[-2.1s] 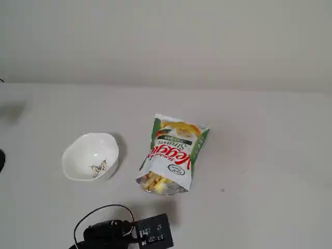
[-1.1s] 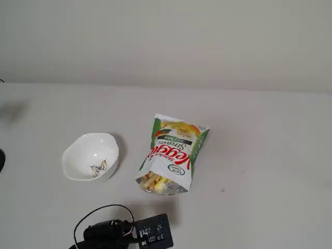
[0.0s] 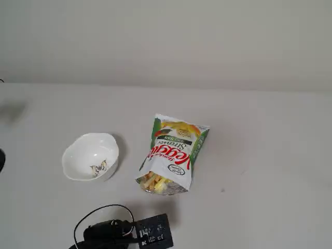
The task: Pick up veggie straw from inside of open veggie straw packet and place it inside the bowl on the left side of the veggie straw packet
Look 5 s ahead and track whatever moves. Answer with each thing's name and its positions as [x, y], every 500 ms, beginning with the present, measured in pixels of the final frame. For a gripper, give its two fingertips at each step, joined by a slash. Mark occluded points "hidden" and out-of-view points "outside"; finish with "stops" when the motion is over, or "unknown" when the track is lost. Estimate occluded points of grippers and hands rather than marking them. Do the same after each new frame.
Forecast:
yellow veggie straw: [161, 182] [161, 182] [161, 182] hidden hidden hidden hidden hidden hidden hidden [91, 155]
black gripper: [117, 240]/[122, 241] [129, 222]/[135, 225] [142, 205]/[148, 209] [150, 191]/[158, 196] [153, 183]/[163, 188] [155, 180]/[164, 185] [157, 180]/[164, 184] [155, 179]/[159, 182] [129, 173]/[134, 176] [103, 167]/[108, 170] [85, 162]/[90, 164]

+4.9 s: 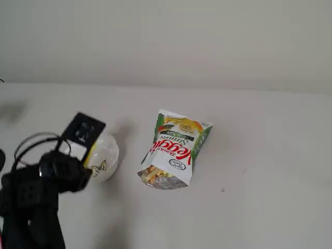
yellow veggie straw: [89, 156] [99, 153] [100, 165] [98, 167] stops
black gripper: [83, 162]/[88, 165] [92, 159]/[97, 161] [89, 165]/[99, 171] [68, 185]/[78, 190] [86, 217]/[95, 220] [110, 238]/[116, 240] [114, 241]/[120, 242] stops

